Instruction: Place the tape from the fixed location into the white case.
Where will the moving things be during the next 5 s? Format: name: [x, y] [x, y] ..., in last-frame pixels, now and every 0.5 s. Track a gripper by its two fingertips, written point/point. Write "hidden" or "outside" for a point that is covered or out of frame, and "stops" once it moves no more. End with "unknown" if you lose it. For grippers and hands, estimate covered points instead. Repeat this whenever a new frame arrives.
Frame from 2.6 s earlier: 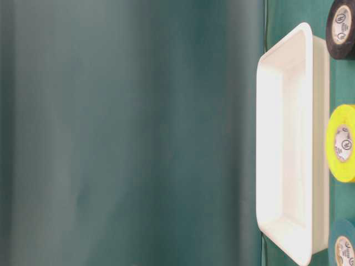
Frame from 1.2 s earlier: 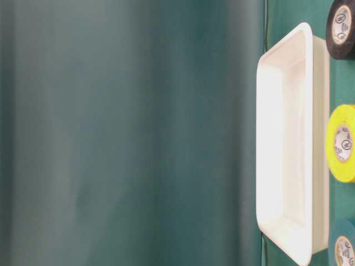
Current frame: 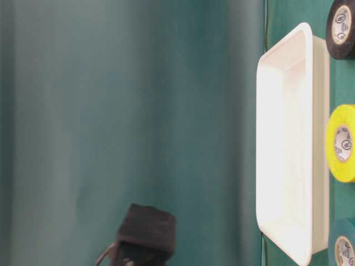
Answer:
blue tape roll: hidden hidden hidden hidden hidden hidden [345, 263] [273, 263] [202, 263] [131, 263] [132, 263]

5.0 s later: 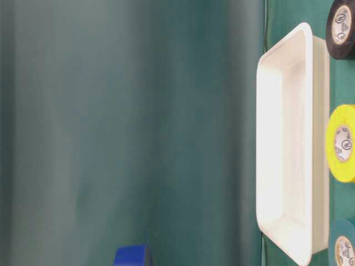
blue tape roll: [132, 263] [131, 259] [136, 244] [138, 243] [143, 232] [150, 182] [147, 141] [145, 140] [171, 142] [226, 146] [263, 150]
black robot gripper: outside outside [143, 256]/[140, 248] [144, 246]/[142, 244] [149, 232]/[146, 231] [157, 180]/[154, 179] [154, 136]/[152, 136] [153, 135]/[150, 135] [181, 138]/[177, 138] [238, 142]/[234, 141] [279, 145]/[272, 144]

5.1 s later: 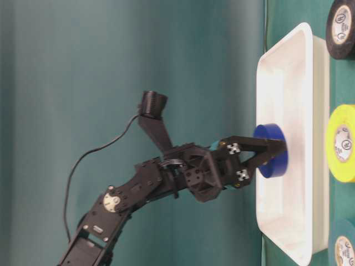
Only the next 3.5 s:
blue tape roll: [271, 151] [286, 152] [293, 151] [298, 151] stops
black robot gripper: [286, 146]/[280, 144] [302, 147]/[295, 145] [307, 147]/[290, 144] [307, 150]/[285, 146] [261, 153]/[244, 150] [223, 154]/[211, 152] [207, 154]/[199, 152] [191, 155]/[186, 153]

